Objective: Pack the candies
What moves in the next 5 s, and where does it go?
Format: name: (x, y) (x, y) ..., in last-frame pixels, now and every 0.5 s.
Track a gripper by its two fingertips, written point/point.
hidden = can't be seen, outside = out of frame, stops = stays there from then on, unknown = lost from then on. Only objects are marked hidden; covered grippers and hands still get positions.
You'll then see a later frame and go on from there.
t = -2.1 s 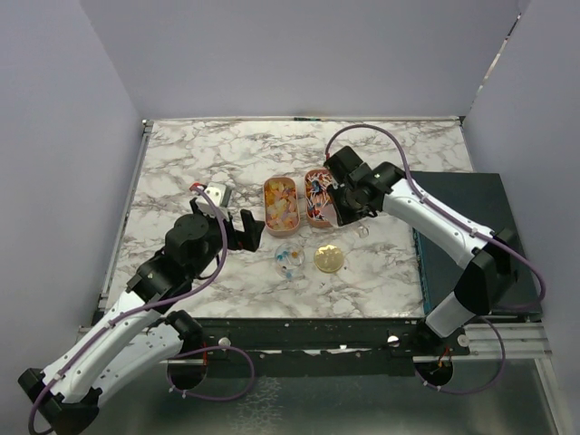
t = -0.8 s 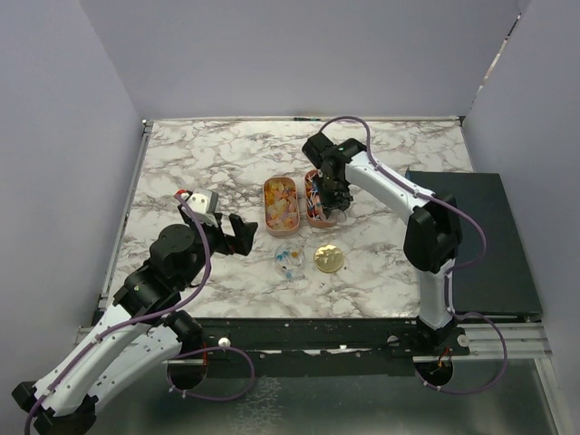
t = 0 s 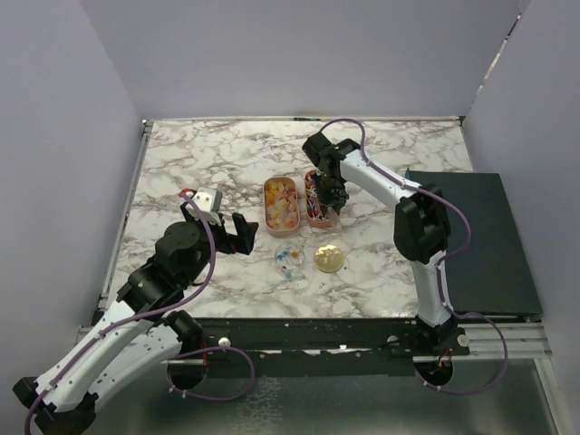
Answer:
clear plastic scoop: (325, 206) (325, 207) (326, 208) (329, 210) (334, 212) (339, 216) (335, 230) (327, 247) (321, 252) stops
robot's left gripper: (224, 215)/(257, 223) (225, 215)/(258, 223) (225, 215)/(258, 223) (226, 216)/(259, 224) (227, 216)/(260, 224) (227, 216)/(260, 224) (231, 217)/(263, 226) (252, 222)/(280, 236) (263, 227)/(289, 242) stops
robot's right gripper: (327, 214)/(333, 213) (326, 215)/(332, 214) (327, 215)/(333, 214) (332, 219)/(338, 218) (336, 222)/(342, 221) (339, 223)/(345, 220) (336, 236)/(340, 232) (333, 256)/(334, 249) stops

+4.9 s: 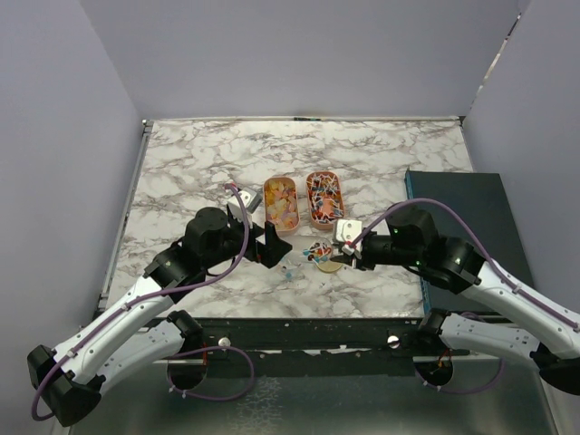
clear plastic scoop: (326, 252) (324, 253) (320, 256) (317, 255) (315, 253) (314, 248) (313, 235) (307, 222) (303, 221) (299, 220) (297, 220)
robot's left gripper: (265, 230)/(291, 245) (265, 231)/(290, 245) (248, 219)/(277, 232) (239, 215)/(270, 226) (238, 215)/(269, 226) (238, 216)/(269, 227) (237, 216)/(268, 226) (235, 215)/(267, 225) (231, 215)/(263, 225) (227, 216)/(259, 225) (226, 217)/(258, 226)
robot's right gripper: (330, 256)/(331, 248) (329, 257)/(330, 250) (329, 260)/(329, 253) (329, 262)/(330, 255) (331, 259)/(331, 252) (334, 254)/(335, 247) (336, 241)/(338, 234) (319, 222)/(323, 216) (311, 227)/(315, 223) (304, 230)/(308, 225) (302, 230)/(307, 226)

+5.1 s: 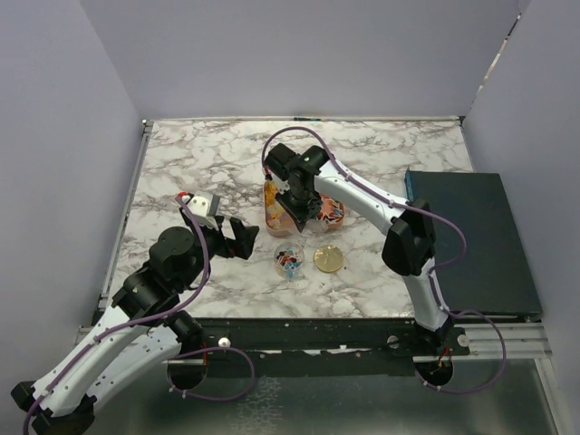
clear plastic scoop: (296, 219) (294, 218) (292, 218) (291, 217) (291, 216) (292, 216) (297, 218) (305, 218) (313, 232) (316, 249) (317, 248)
robot's left gripper: (226, 217)/(258, 227) (225, 217)/(258, 226) (226, 217)/(259, 226) (226, 217)/(259, 226) (226, 217)/(259, 226) (227, 217)/(260, 225) (226, 217)/(259, 225) (229, 218)/(262, 226) (241, 224)/(272, 232) (251, 228)/(281, 237) (254, 229)/(283, 237)
robot's right gripper: (302, 230)/(307, 226) (296, 225)/(301, 221) (294, 225)/(299, 221) (293, 225)/(298, 222) (294, 225)/(298, 222) (296, 225)/(301, 222) (297, 220)/(302, 217) (312, 225)/(317, 221) (323, 247)/(325, 240) (326, 258)/(327, 251) (330, 255)/(331, 247)

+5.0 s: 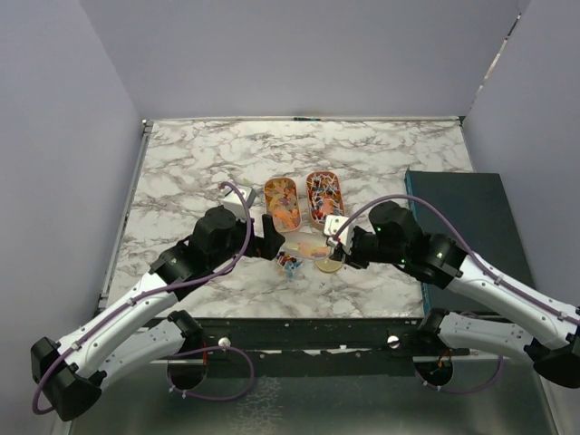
clear plastic scoop: (317, 248) (318, 248) (316, 254) (312, 257) (317, 251) (327, 242) (336, 236) (344, 236) (351, 236) (357, 237) (360, 237)
pink tray of orange gummies: (282, 207) (282, 207) (282, 207) (282, 207) (282, 207) (282, 207) (282, 207) (283, 207) (283, 207) (293, 203) (300, 200)
pink tray of lollipops: (324, 199) (324, 199) (324, 199) (324, 199) (324, 199) (324, 199) (324, 199) (324, 199) (324, 199) (331, 197) (335, 195)
robot's left gripper: (254, 229)/(283, 237) (254, 228)/(283, 237) (234, 218)/(266, 225) (227, 215)/(260, 222) (226, 216)/(260, 222) (233, 219)/(265, 224) (246, 219)/(277, 218) (251, 219)/(280, 213) (263, 222)/(288, 214) (281, 219)/(304, 212) (293, 218)/(316, 212)
robot's right gripper: (330, 255)/(331, 247) (328, 255)/(330, 247) (329, 260)/(330, 253) (328, 259)/(329, 252) (333, 257)/(333, 250) (338, 251)/(339, 244) (339, 239)/(343, 233) (346, 243)/(351, 238) (354, 246)/(360, 242) (357, 245)/(363, 241) (363, 244)/(369, 240)

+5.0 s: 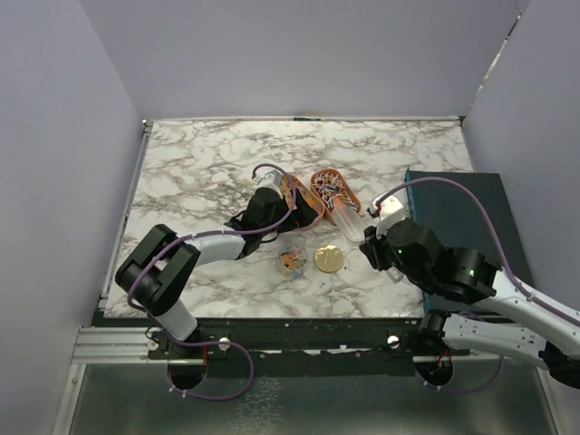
clear plastic scoop: (360, 237) (348, 235) (328, 239) (324, 238) (319, 237) (316, 230) (319, 214) (321, 209) (318, 207) (314, 204) (308, 203)
robot's left gripper: (293, 218)/(316, 213) (269, 204)/(296, 200) (270, 206)/(298, 207) (270, 216)/(297, 222) (268, 216)/(296, 223) (257, 208)/(287, 215) (231, 199)/(265, 204) (228, 202)/(262, 208) (231, 203)/(265, 210) stops
robot's right gripper: (363, 244)/(369, 240) (353, 240)/(359, 235) (339, 243)/(342, 236) (329, 241)/(331, 234) (329, 240)/(332, 233) (325, 235)/(328, 228) (330, 210)/(334, 204) (328, 212)/(332, 208) (326, 216)/(331, 212) (322, 213)/(326, 209) (315, 212)/(320, 208)

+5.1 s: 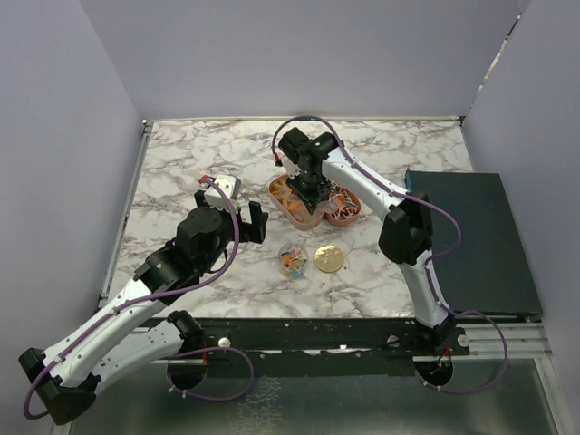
clear plastic scoop: (306, 203) (305, 205) (304, 206) (303, 206) (303, 208) (307, 210) (314, 215) (318, 229) (315, 242) (317, 245) (320, 249)
robot's left gripper: (232, 205)/(267, 213) (231, 205)/(266, 213) (232, 205)/(266, 213) (231, 205)/(266, 213) (231, 205)/(266, 213) (231, 205)/(266, 213) (231, 205)/(266, 213) (243, 210)/(275, 220) (254, 217)/(284, 229) stops
robot's right gripper: (313, 212)/(318, 208) (311, 214)/(315, 210) (308, 215)/(313, 211) (307, 217)/(311, 213) (306, 217)/(311, 213) (310, 217)/(315, 214) (319, 219)/(324, 215) (327, 242)/(330, 237) (326, 252)/(327, 246) (328, 250)/(330, 243) (331, 252)/(332, 245)

